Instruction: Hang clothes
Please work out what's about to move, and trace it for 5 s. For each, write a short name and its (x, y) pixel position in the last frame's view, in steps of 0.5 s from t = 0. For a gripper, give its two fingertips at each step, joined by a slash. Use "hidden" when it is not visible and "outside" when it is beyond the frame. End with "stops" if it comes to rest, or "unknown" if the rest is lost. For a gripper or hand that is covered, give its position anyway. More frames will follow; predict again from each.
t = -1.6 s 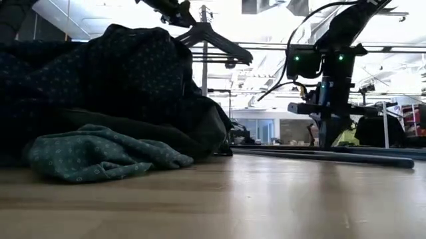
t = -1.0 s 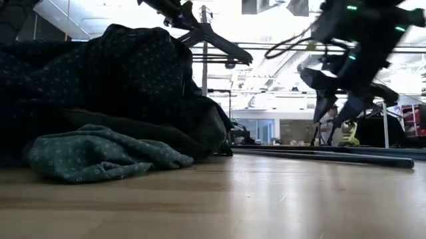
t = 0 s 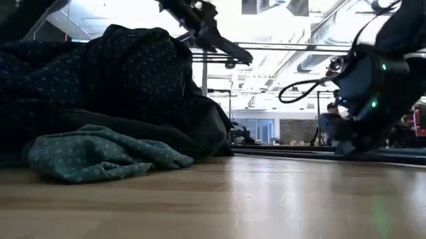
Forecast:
black clothes hanger: (324, 156) (323, 144) (322, 133) (320, 123) (309, 105) (260, 57) (234, 38) (223, 37) (212, 37) (205, 37) (203, 39)
left gripper: (226, 50)/(214, 52) (251, 102)/(241, 104) (264, 132)/(257, 134) (261, 130)/(256, 131) (254, 117)/(250, 117) (227, 63)/(221, 63) (209, 41)/(202, 41) (198, 40)/(190, 40) (186, 39)/(177, 40) (175, 37)/(166, 39) outside
right gripper: (338, 156)/(346, 157) (337, 146)/(344, 147) (335, 135)/(341, 136) (332, 122)/(338, 123) (327, 103)/(334, 105) (317, 59)/(333, 61) (311, 44)/(330, 47) (308, 46)/(325, 53) (305, 49)/(321, 58) (305, 34)/(318, 46) (336, 11)/(344, 27)

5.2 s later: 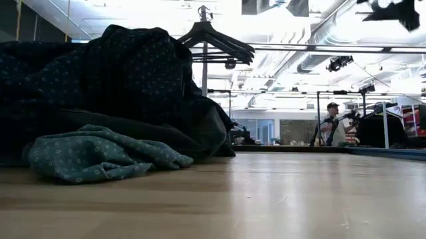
left gripper: outside (82, 25)/(77, 24) (102, 41)/(96, 46) (104, 62)/(97, 66) (102, 62)/(95, 66) (101, 57)/(94, 61) (99, 51)/(93, 55) (97, 42)/(92, 46) (95, 46)/(90, 50) stops
right gripper: (356, 3)/(362, 21) (331, 37)/(330, 53) (322, 63)/(321, 75) (315, 77)/(317, 86) (319, 73)/(319, 81) (325, 64)/(324, 73) (332, 55)/(328, 65) (340, 45)/(334, 57) (336, 50)/(335, 55) (335, 51)/(335, 55) (327, 61)/(328, 66)

